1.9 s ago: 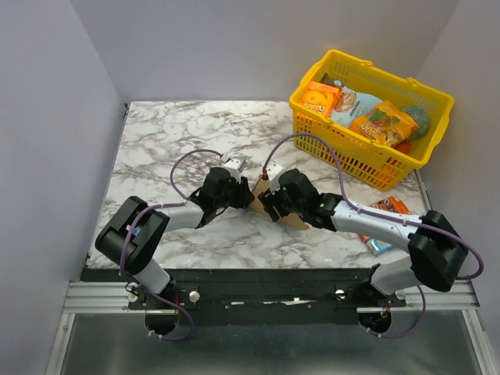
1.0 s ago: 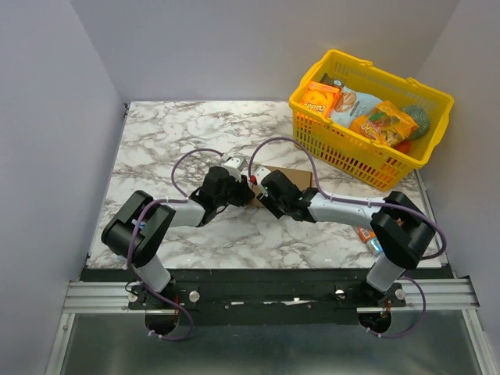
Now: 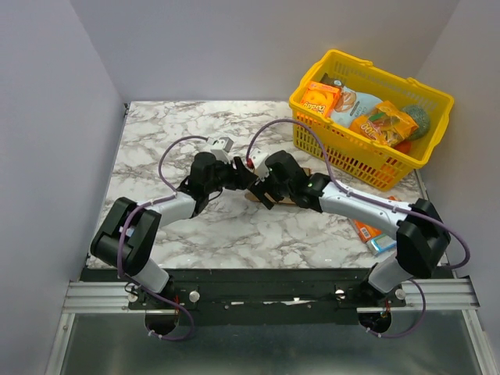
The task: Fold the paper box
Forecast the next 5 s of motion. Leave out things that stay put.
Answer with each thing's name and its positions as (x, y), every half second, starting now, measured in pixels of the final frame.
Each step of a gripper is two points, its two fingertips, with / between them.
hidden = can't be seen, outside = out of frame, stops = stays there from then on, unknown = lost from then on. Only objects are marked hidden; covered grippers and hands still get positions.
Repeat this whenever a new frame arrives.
brown cardboard box: (280, 185) (280, 183) (282, 180) (284, 179) (287, 188) (284, 194) (277, 202) (280, 205) (280, 214) (273, 208) (271, 206)
robot's left gripper: (245, 174)/(256, 175) (237, 178)/(249, 178) (232, 180)/(243, 178) (226, 174)/(237, 172) (225, 179)/(239, 176) (240, 191)/(254, 188) (244, 202)/(255, 200) (251, 201)/(251, 201) (253, 203)/(253, 203) (244, 200)/(244, 200) (237, 200)/(237, 200)
robot's right gripper: (261, 197)/(276, 179) (265, 210)/(273, 193) (269, 198)/(273, 189) (271, 193)/(272, 190) (275, 198)/(275, 196) (269, 210)/(269, 210) (263, 218)/(263, 218) (262, 223)/(265, 219) (254, 217)/(268, 197) (289, 187)/(312, 185) (296, 202)/(315, 207)

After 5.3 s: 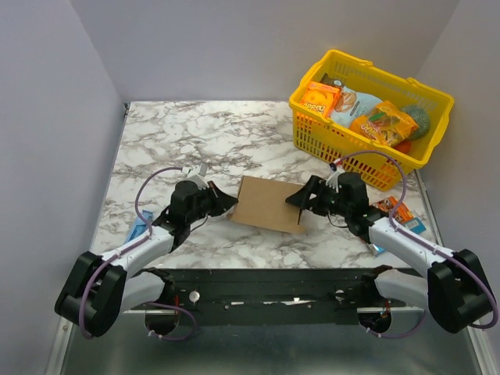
brown cardboard box: (269, 205) (268, 204) (265, 195) (262, 191) (261, 192) (260, 197) (258, 207) (254, 207) hidden hidden (264, 223)
robot's left gripper: (237, 199)/(237, 199) (230, 197)/(239, 195) (226, 192)/(239, 188) (227, 187)/(237, 185) (234, 188)/(239, 187) (237, 188)/(239, 187) (236, 200)/(238, 197) (232, 201)/(234, 198) (230, 207)/(235, 197) (205, 182)/(218, 175) (217, 187)/(230, 196)
robot's right gripper: (287, 199)/(301, 204) (286, 197)/(291, 199) (287, 191)/(290, 193) (287, 184)/(289, 185) (285, 184)/(287, 186) (288, 183)/(296, 181) (262, 214)/(278, 190) (249, 240)/(257, 213) (255, 221)/(259, 209) (259, 220)/(263, 209) (266, 230)/(269, 219)

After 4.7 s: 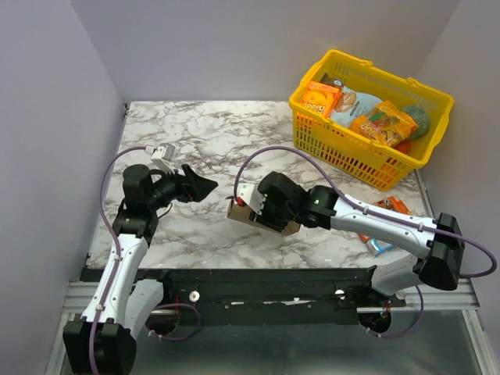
brown cardboard box: (264, 217) (264, 228) (265, 227) (265, 227) (265, 227) (265, 226) (265, 225) (265, 225) (266, 225) (267, 225) (271, 223)
robot's left gripper: (201, 180)/(217, 182) (227, 192)/(236, 202) (228, 198)/(237, 208) (231, 202)/(235, 206) (235, 206)/(235, 206) (234, 203)/(234, 203) (233, 204)/(233, 204) (233, 205)/(233, 205) (233, 206)/(233, 206) (234, 208)/(234, 208) (239, 208)/(239, 208)
robot's right gripper: (265, 223)/(268, 212) (265, 232)/(267, 222) (266, 231)/(268, 221) (266, 231)/(268, 222) (266, 230)/(269, 221) (265, 228)/(268, 219) (263, 227)/(266, 218) (263, 226)/(266, 218) (264, 226)/(267, 218) (264, 226)/(268, 218) (265, 222)/(277, 203)

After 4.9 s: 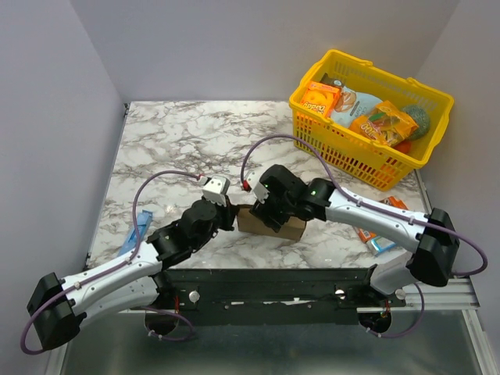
robot's right gripper: (266, 224)/(275, 207) (284, 209)/(298, 196) (309, 219)/(317, 214) (309, 219)/(315, 215) (309, 218)/(309, 218) (305, 218)/(305, 218) (303, 219)/(303, 219) (303, 220)/(303, 220) (299, 227)/(310, 224) (292, 227)/(312, 210) (285, 230)/(302, 207)

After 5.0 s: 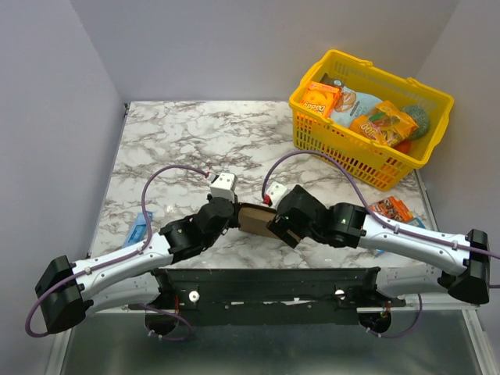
brown cardboard box: (270, 223) (270, 224) (268, 224) (272, 220) (284, 206) stops
robot's left gripper: (240, 207)/(240, 207) (240, 207)/(240, 207) (241, 207)/(241, 207) (241, 208)/(242, 208) (231, 213)/(245, 217) (238, 173)/(259, 174) (262, 170)/(279, 171) (267, 173)/(278, 174) (271, 174)/(277, 174) stops
robot's right gripper: (285, 230)/(302, 207) (285, 234)/(298, 218) (289, 229)/(300, 221) (292, 229)/(302, 222) (300, 226)/(307, 222) (301, 226)/(308, 222) (300, 226)/(307, 222) (299, 226)/(306, 222) (299, 226)/(306, 222) (299, 226)/(306, 222) (292, 229)/(306, 220)

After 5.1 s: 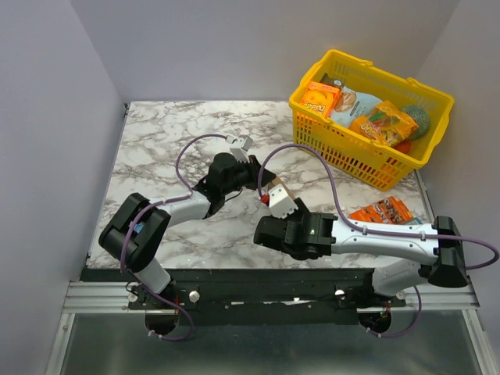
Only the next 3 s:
brown cardboard box: (287, 205) (288, 204) (288, 204) (288, 204) (288, 204) (293, 211) (298, 221)
robot's left gripper: (272, 175)/(274, 175) (272, 174)/(274, 175) (273, 174)/(274, 174) (273, 174)/(274, 174) (273, 175)/(273, 175) (252, 198)/(257, 199) (223, 187)/(244, 187)
robot's right gripper: (289, 228)/(305, 218) (296, 227)/(308, 220) (299, 226)/(310, 220) (300, 227)/(308, 223) (298, 229)/(306, 225) (273, 244)/(284, 237) (275, 204)/(298, 199)

